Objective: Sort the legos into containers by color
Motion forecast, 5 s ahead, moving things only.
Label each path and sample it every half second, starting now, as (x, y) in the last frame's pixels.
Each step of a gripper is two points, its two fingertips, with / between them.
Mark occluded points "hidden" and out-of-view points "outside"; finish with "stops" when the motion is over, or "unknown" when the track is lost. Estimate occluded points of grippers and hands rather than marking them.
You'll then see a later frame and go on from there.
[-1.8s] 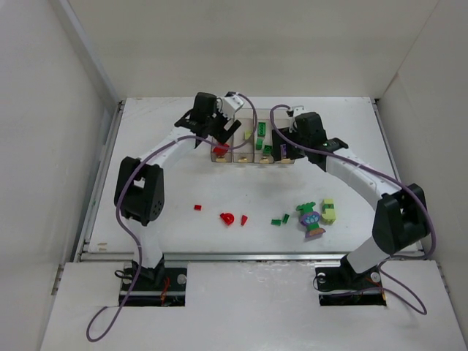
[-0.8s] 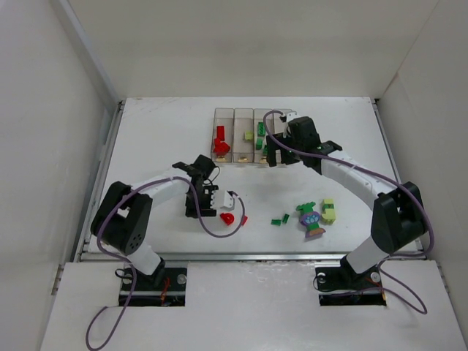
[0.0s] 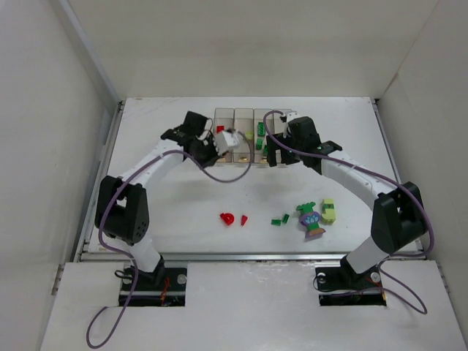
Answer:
rounded red lego piece: (227, 218) (227, 218) (227, 218) (227, 218) (227, 218) (227, 218) (227, 218) hidden hidden hidden (227, 132)
robot's left gripper: (213, 161)/(214, 165) (218, 124)/(227, 132) (205, 105)/(226, 119) (216, 119)/(223, 124) (213, 123)/(229, 135) (198, 118)/(219, 129) (150, 129)/(177, 132) (145, 128)/(172, 129) (144, 128)/(171, 129) (121, 136)/(148, 129) (123, 139)/(150, 132)
robot's right gripper: (268, 159)/(290, 154) (266, 160)/(288, 155) (245, 177)/(264, 162) (246, 179)/(265, 163) (247, 178)/(266, 163) (239, 185)/(257, 167) (224, 231)/(234, 209) (224, 223)/(232, 211) (215, 208)/(221, 200) (221, 127)/(230, 124) (212, 128)/(231, 122)

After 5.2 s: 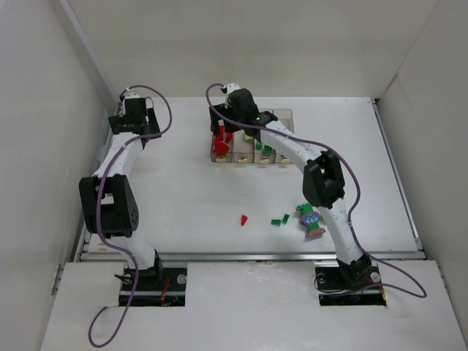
red wedge brick: (244, 219) (244, 219) (244, 219) (242, 216) (241, 213) hidden hidden (216, 135) stops
robot's left gripper: (123, 140)/(149, 134) (125, 139)/(152, 133) (130, 139)/(156, 133) (130, 139)/(156, 133) (130, 139)/(156, 133) (130, 139)/(156, 133) (124, 136)/(151, 131) (123, 136)/(150, 131) (125, 133)/(152, 128) (142, 113)/(170, 113) (161, 124)/(187, 130)
robot's right gripper: (212, 128)/(232, 122) (231, 163)/(253, 151) (239, 215)/(254, 203) (241, 219)/(248, 214) (243, 218)/(247, 216) (209, 156)/(214, 153) (223, 128)/(228, 126) (212, 133)/(234, 122) (269, 172)/(293, 168) (282, 201)/(293, 201) (279, 214)/(292, 215)

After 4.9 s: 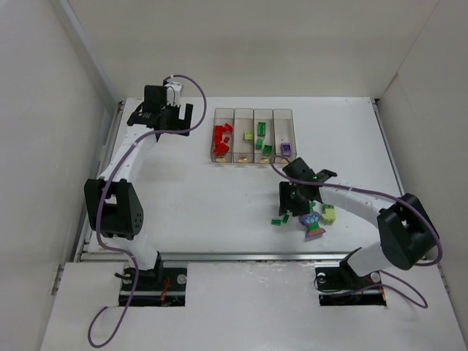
narrow green brick: (286, 219) (286, 218) hidden hidden hidden (260, 137) stops
robot's left gripper: (161, 123)/(187, 128) (161, 125)/(187, 130) (139, 117)/(165, 112) (137, 120)/(162, 111) (142, 119)/(167, 111) (146, 120)/(171, 113) (146, 120)/(171, 113) (145, 120)/(170, 113) (142, 121)/(167, 113) (137, 122)/(163, 114) (136, 123)/(161, 115)
robot's right gripper: (280, 214)/(293, 215) (284, 215)/(287, 215) (263, 141)/(266, 140) (261, 131)/(266, 130) (261, 136)/(282, 130) (262, 229)/(277, 214) (270, 231)/(281, 221) (264, 213)/(267, 211) (265, 120)/(268, 120) (256, 130)/(269, 129) (256, 121)/(271, 120)

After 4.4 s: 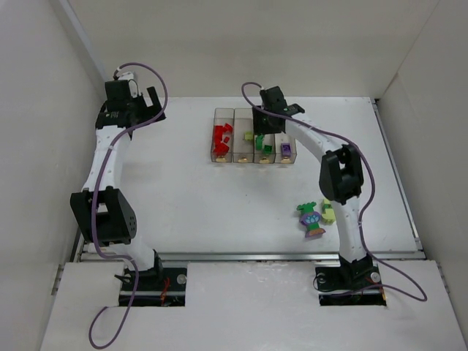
lime brick: (329, 219) (329, 219) (329, 219) (329, 219) (328, 218) (324, 215) (323, 203) (301, 144) (261, 102) (258, 102) (257, 105)
lime brick: (331, 212) (331, 212) (331, 212) (331, 212) (330, 212) (326, 210) (325, 198) hidden (260, 98) (262, 101) (262, 104)
robot's left gripper: (138, 121)/(163, 114) (136, 122)/(161, 114) (137, 124)/(162, 116) (142, 122)/(166, 115) (144, 123)/(168, 116) (144, 123)/(168, 116) (145, 122)/(168, 116) (163, 106)/(188, 110) (219, 118)/(235, 139) (243, 122)/(262, 136) (245, 121)/(258, 128)
robot's right gripper: (256, 132)/(269, 131) (256, 118)/(271, 117) (302, 132)/(325, 138) (319, 186)/(340, 200) (317, 195)/(340, 206) (319, 206)/(332, 212) (322, 200)/(331, 203) (308, 123)/(317, 126) (255, 105)/(264, 105) (254, 110)/(262, 112) (253, 111)/(262, 114)

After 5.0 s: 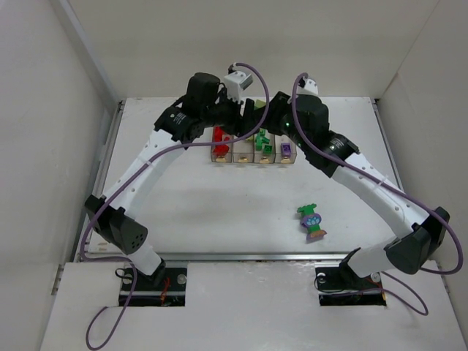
lime brick: (257, 105) hidden hidden hidden hidden (239, 147) stops
lime brick: (262, 104) (268, 105) (273, 105) (279, 107) (282, 114) (280, 117) (275, 112) (271, 112) (272, 112) hidden hidden
lime brick: hidden hidden hidden hidden hidden hidden hidden (278, 112) (278, 111) (279, 112) (272, 127)
robot's left gripper: (245, 121)/(258, 128) (251, 127)/(258, 130) (244, 140)/(250, 145) (240, 139)/(247, 143) (238, 141)/(248, 147) (239, 132)/(253, 142) (256, 129)/(270, 142) (256, 129)/(272, 136) (259, 122)/(270, 125) (264, 124)/(270, 126) (264, 126)/(270, 128)
robot's right gripper: (253, 111)/(262, 114) (252, 114)/(261, 117) (259, 117)/(267, 120) (278, 118)/(286, 121) (282, 124)/(291, 126) (277, 125)/(285, 127) (271, 118)/(278, 122) (267, 117)/(273, 123) (267, 115)/(271, 122) (266, 116)/(270, 124) (263, 113)/(272, 129)

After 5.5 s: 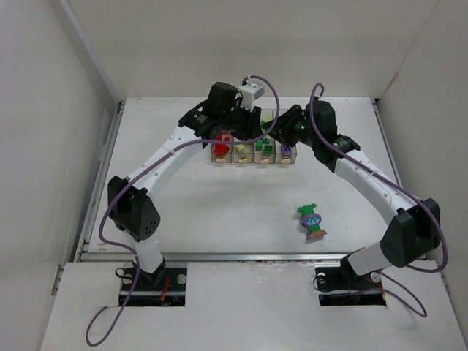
lime brick: (268, 121) (278, 118) (284, 114) (286, 114) (280, 121) (259, 146) (252, 159) (253, 156) (253, 153) (253, 151) (241, 129)
green plate brick: (265, 124) (275, 122) (281, 119) (282, 119) (276, 127) hidden (253, 167) (256, 163) (256, 161) (256, 159) (260, 153)
robot's left gripper: (257, 133)/(263, 136) (254, 137)/(260, 140) (246, 137)/(253, 140) (237, 134)/(249, 140) (234, 122)/(243, 129) (245, 131)/(247, 149) (252, 140)/(250, 158) (249, 136)/(246, 158) (255, 145)/(252, 167) (256, 149)/(255, 157) (231, 114)/(234, 121)
robot's right gripper: (263, 125)/(268, 132) (265, 127)/(270, 133) (281, 117)/(286, 123) (283, 120)/(290, 123) (281, 124)/(288, 122) (257, 157)/(260, 149) (253, 167)/(256, 158) (256, 164)/(259, 155) (254, 160)/(258, 151) (254, 161)/(257, 152) (260, 169)/(264, 162)

